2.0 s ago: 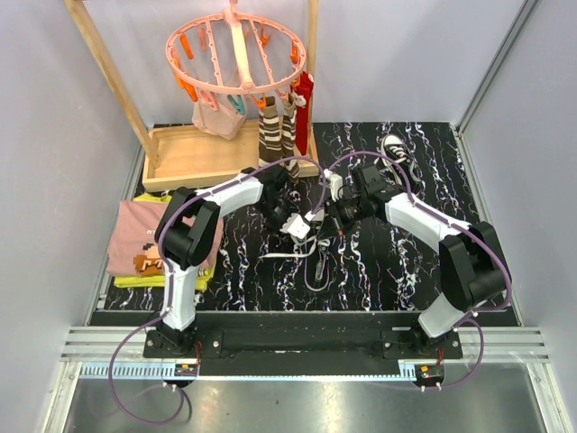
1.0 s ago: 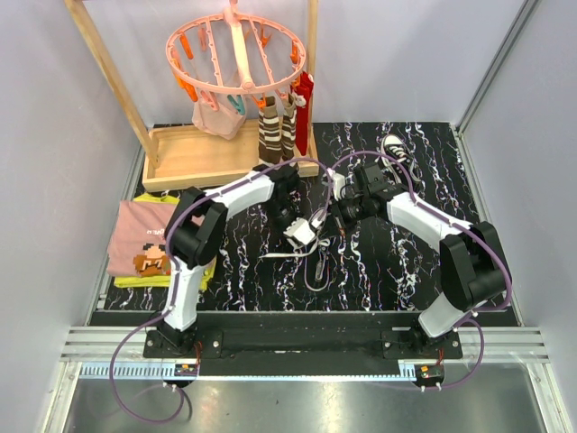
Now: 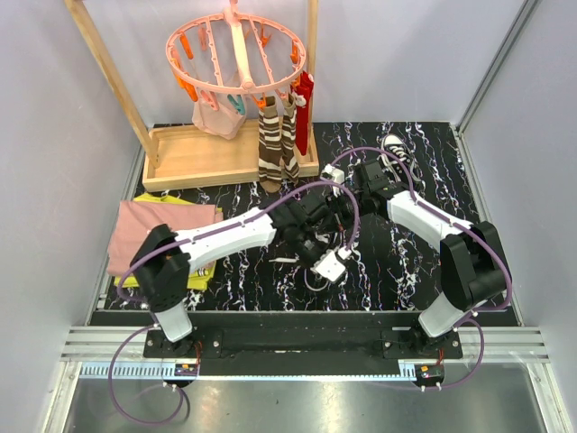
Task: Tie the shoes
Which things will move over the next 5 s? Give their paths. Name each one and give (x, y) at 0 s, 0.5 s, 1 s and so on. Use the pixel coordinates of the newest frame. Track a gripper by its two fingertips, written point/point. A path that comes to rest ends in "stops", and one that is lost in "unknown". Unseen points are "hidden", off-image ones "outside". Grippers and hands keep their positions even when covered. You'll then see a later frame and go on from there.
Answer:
robot's left gripper: (331, 278)/(331, 278) (339, 276)/(336, 280) (311, 226)/(310, 237) (314, 232)/(313, 242) (318, 231)/(318, 237) (320, 235)/(320, 237) (321, 236)/(321, 236) (322, 233)/(322, 233) (318, 233)/(318, 233) (315, 233)/(315, 233) (313, 235)/(313, 235)
robot's right gripper: (318, 232)/(318, 232) (318, 232)/(318, 232) (318, 234)/(318, 234) (318, 233)/(318, 233) (318, 235)/(318, 235) (319, 234)/(319, 234) (318, 238)/(323, 231) (324, 251)/(332, 234) (319, 256)/(323, 236) (321, 246)/(324, 239) (323, 243)/(324, 240)

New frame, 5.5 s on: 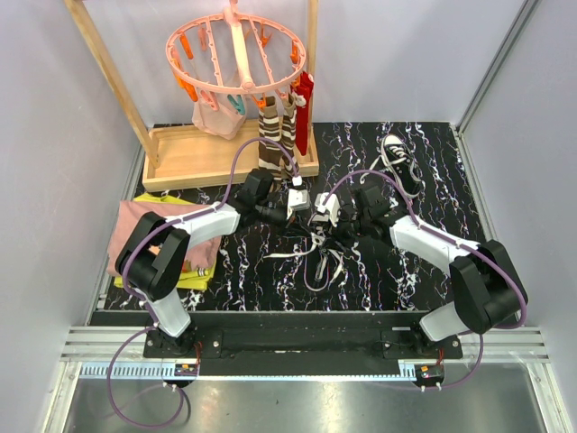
robot's left gripper: (312, 235)/(312, 235) (312, 235)/(312, 235) (310, 236)/(310, 236) (307, 227)/(307, 236) (320, 215)/(322, 226) (320, 224)/(321, 233) (319, 232)/(320, 237) (322, 228)/(322, 228) (309, 231)/(309, 231) (307, 231)/(308, 238) (317, 206)/(319, 218)

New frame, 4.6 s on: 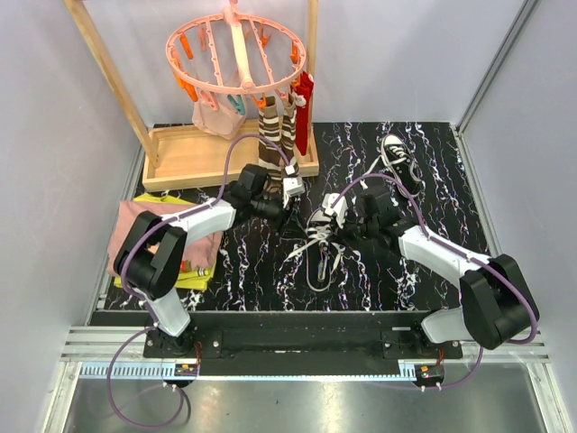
robot's left gripper: (307, 227)/(309, 236) (320, 208)/(322, 221) (323, 227)/(324, 236) (324, 233)/(325, 238) (326, 234)/(326, 239) (326, 238)/(326, 239) (325, 238)/(325, 238) (323, 240)/(323, 240) (323, 237)/(323, 237) (323, 235)/(323, 235) (326, 227)/(326, 227)
robot's right gripper: (328, 238)/(328, 238) (328, 238)/(328, 238) (328, 238)/(328, 238) (328, 239)/(328, 239) (328, 240)/(328, 240) (328, 240)/(328, 240) (330, 250)/(335, 234) (337, 238)/(342, 231) (331, 231)/(331, 230) (328, 233)/(329, 232) (329, 239)/(329, 239)

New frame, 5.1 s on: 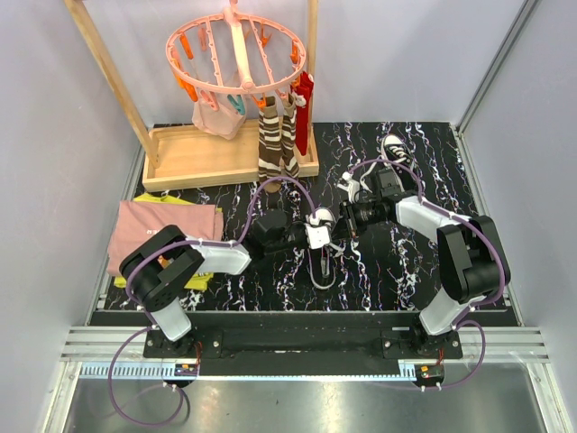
robot's right gripper: (329, 240)/(329, 239) (334, 237)/(336, 236) (333, 231)/(336, 231) (330, 228)/(333, 228) (328, 232)/(330, 233) (327, 232)/(327, 232) (332, 228)/(332, 229) (331, 231)/(331, 231) stops

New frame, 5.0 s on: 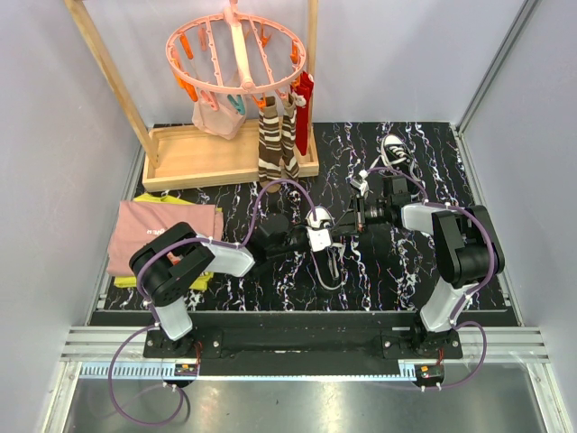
robot's left gripper: (330, 231)/(330, 231) (329, 231)/(329, 231) (329, 231)/(330, 232) (329, 232)/(329, 232) (320, 220)/(324, 238) (306, 221)/(307, 238) (315, 229)/(315, 247) (315, 238)/(315, 238) (306, 244)/(306, 244) (300, 245)/(300, 245) (295, 250)/(295, 250)
robot's right gripper: (329, 232)/(329, 233) (330, 233)/(330, 233) (334, 233)/(334, 233) (335, 234)/(335, 234) (336, 234)/(336, 234) (336, 235)/(336, 235) (336, 235)/(336, 235) (339, 231)/(339, 231) (347, 228)/(347, 228) (355, 229)/(355, 229) (360, 228)/(361, 228)

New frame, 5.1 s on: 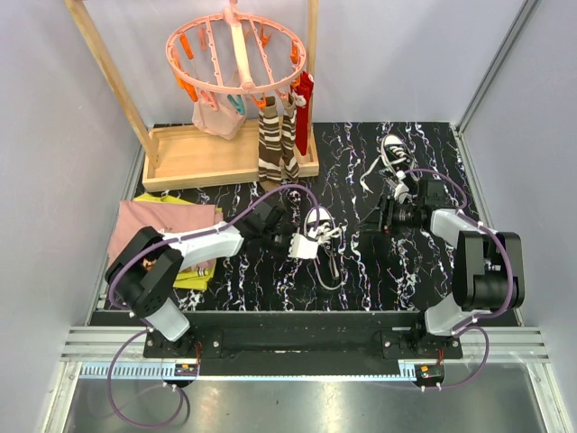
robot's left gripper: (296, 249)/(296, 249) (294, 225)/(296, 237) (312, 246)/(317, 255) (314, 246)/(322, 253) (320, 244)/(324, 247) (319, 239)/(325, 243) (313, 243)/(322, 249) (317, 240)/(326, 245) (317, 242)/(325, 245) (322, 246)/(324, 247) (323, 246)/(323, 246)
robot's right gripper: (356, 228)/(362, 231) (345, 228)/(353, 231) (338, 226)/(345, 232) (336, 221)/(342, 228) (338, 228)/(345, 236) (344, 232)/(347, 237) (344, 238)/(346, 243) (339, 233)/(341, 238) (339, 234)/(341, 239) (339, 234)/(342, 240) (341, 241)/(341, 242)

